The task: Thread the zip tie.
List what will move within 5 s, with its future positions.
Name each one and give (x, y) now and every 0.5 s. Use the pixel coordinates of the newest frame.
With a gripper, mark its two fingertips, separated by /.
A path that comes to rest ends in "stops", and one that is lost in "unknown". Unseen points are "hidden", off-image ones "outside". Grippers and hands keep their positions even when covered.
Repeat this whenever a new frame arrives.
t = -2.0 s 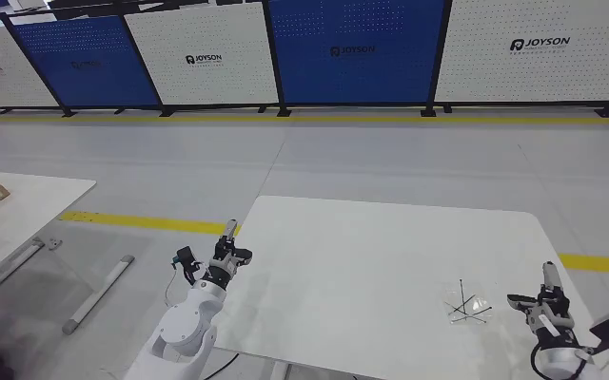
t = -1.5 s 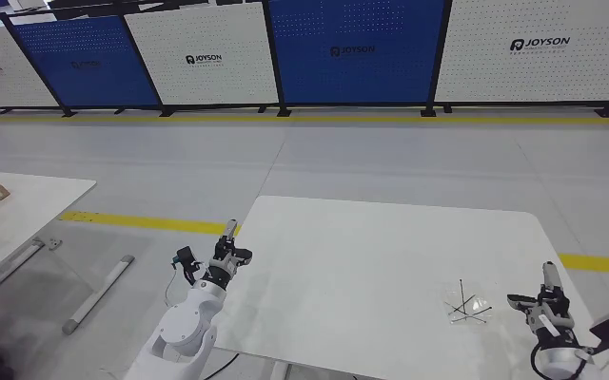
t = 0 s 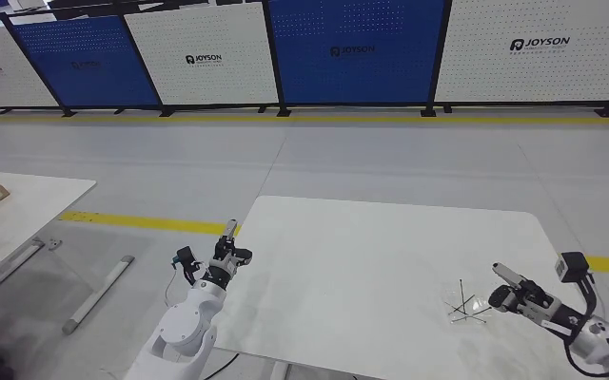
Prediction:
robot's right gripper: (495, 265)/(491, 294) (494, 277)/(496, 301) (483, 289)/(499, 306) (479, 307)/(501, 313) (490, 315)/(515, 316) (485, 304)/(508, 311) (471, 299)/(504, 314) (469, 294)/(502, 312) (477, 300)/(497, 313) (482, 304)/(494, 311) (484, 303)/(490, 307)

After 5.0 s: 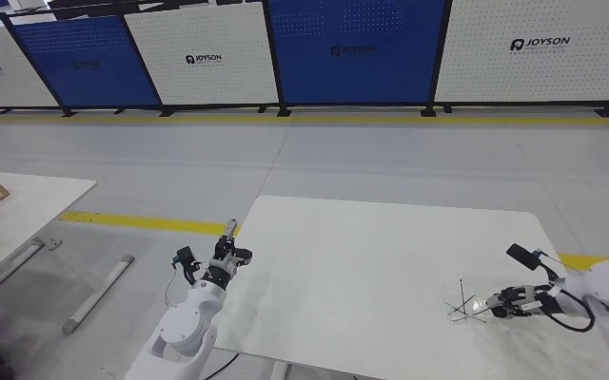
black zip tie: (472, 315) (472, 315) (474, 311) (483, 311) (479, 306) (456, 300) (445, 298) (432, 272) (432, 272) (413, 272) (399, 277)
robot's left gripper: (245, 249)/(234, 217) (245, 249)/(234, 217) (245, 249)/(234, 217) (245, 249)/(234, 217) (245, 249)/(234, 217) (245, 249)/(234, 217) (245, 249)/(234, 217) (245, 249)/(234, 217) (291, 279)/(294, 241) (300, 285)/(301, 244) (318, 292)/(314, 246)
robot's right gripper: (484, 303)/(490, 307) (483, 303)/(490, 307) (488, 303)/(488, 304) (505, 302)/(505, 302) (501, 303)/(501, 303) (471, 295)/(471, 295) (465, 293)/(465, 294) (453, 268)/(454, 268) (453, 268)/(454, 268) (448, 258)/(448, 258) (422, 267)/(422, 267)

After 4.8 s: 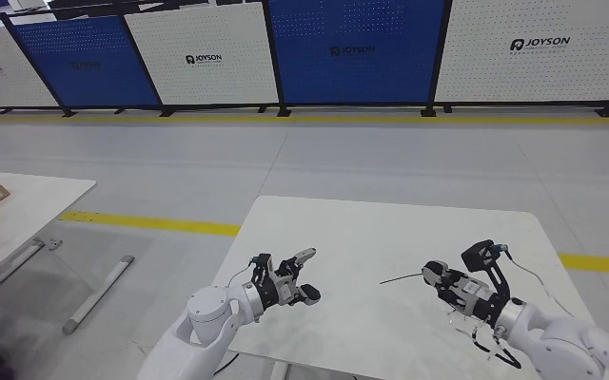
black zip tie: (402, 277) (395, 277) (382, 279) (372, 281) stops
robot's left gripper: (318, 292)/(314, 246) (323, 296)/(319, 249) (352, 296)/(353, 248) (357, 302)/(359, 254) (371, 308)/(370, 254) (365, 293)/(361, 241) (371, 293)/(364, 240) (372, 296)/(365, 244) (374, 283)/(371, 258) (368, 311)/(364, 263) (367, 295)/(356, 242)
robot's right gripper: (421, 268)/(421, 268) (421, 266)/(421, 266) (389, 270)/(389, 269) (386, 269)/(387, 268) (379, 273)/(379, 272) stops

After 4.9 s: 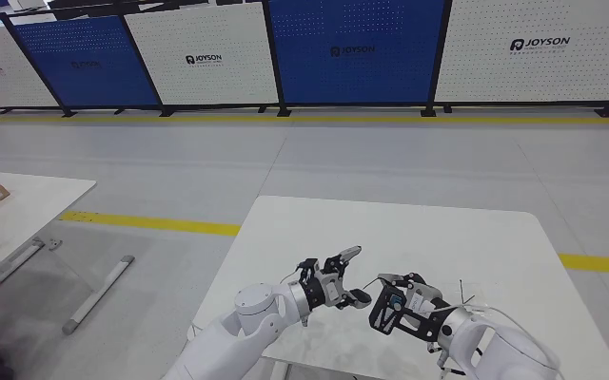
black zip tie: (370, 283) (370, 281) (371, 282) (374, 285) (372, 284) (372, 287) (372, 287) (372, 287) (373, 284) (369, 273) (364, 262)
robot's left gripper: (369, 297)/(359, 243) (372, 293)/(360, 240) (372, 269)/(372, 267) (374, 286)/(366, 252) (371, 291)/(364, 259) (376, 289)/(368, 253) (380, 286)/(375, 258) (385, 286)/(382, 266) (384, 276)/(384, 275) (384, 278)/(383, 277) (368, 258)/(368, 257)
robot's right gripper: (381, 274)/(381, 273) (381, 274)/(381, 273) (381, 274)/(381, 273) (381, 274)/(381, 273) (381, 274)/(381, 273) (381, 275)/(381, 275) (381, 275)/(381, 275) (381, 275)/(381, 275) (381, 275)/(381, 275) (377, 291)/(387, 267) (382, 301)/(419, 246)

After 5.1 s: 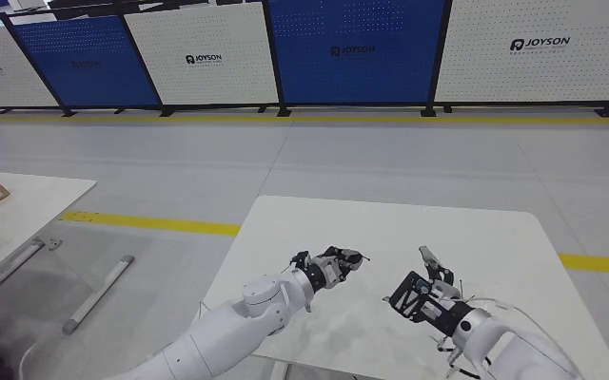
black zip tie: (358, 255) (358, 257) (343, 253) (346, 259) (349, 264) (351, 266) (356, 267) (355, 263) (354, 260) stops
robot's left gripper: (360, 250)/(360, 250) (358, 253)/(358, 253) (343, 248)/(343, 248) (348, 253)/(348, 253) (348, 258)/(348, 258) (350, 261)/(350, 260) (357, 262)/(357, 262) (361, 259)/(362, 259) (355, 253)/(355, 253) stops
robot's right gripper: (384, 299)/(425, 247) (385, 301)/(428, 252) (387, 301)/(421, 265) (381, 305)/(411, 271) (375, 290)/(391, 278) (377, 287)/(392, 280) (376, 285)/(388, 284) (376, 285)/(388, 284) (378, 280)/(386, 282) (376, 274)/(387, 280) (374, 267)/(386, 274)

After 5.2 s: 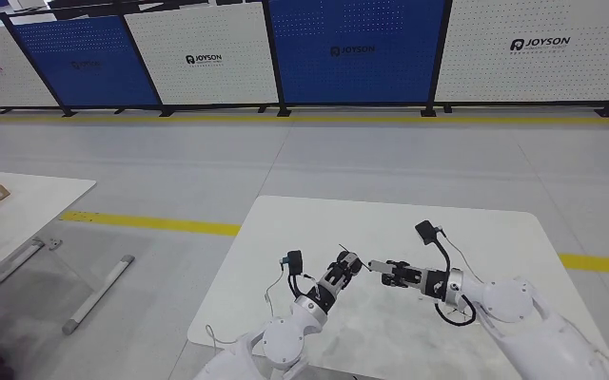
black zip tie: (355, 257) (354, 259) (355, 259) (358, 260) (361, 262) (363, 277) stops
robot's left gripper: (356, 252)/(356, 252) (357, 254)/(357, 254) (356, 253)/(356, 252) (356, 253)/(357, 252) (347, 263)/(359, 244) (351, 274)/(355, 249) (350, 274)/(354, 250) (356, 278)/(358, 254) (361, 275)/(357, 249) (367, 278)/(367, 260) (371, 277)/(371, 274)
robot's right gripper: (370, 264)/(382, 272) (364, 268)/(370, 272) (365, 272)/(368, 273) (368, 274)/(368, 274) (374, 275)/(374, 275) (376, 288)/(376, 288) stops

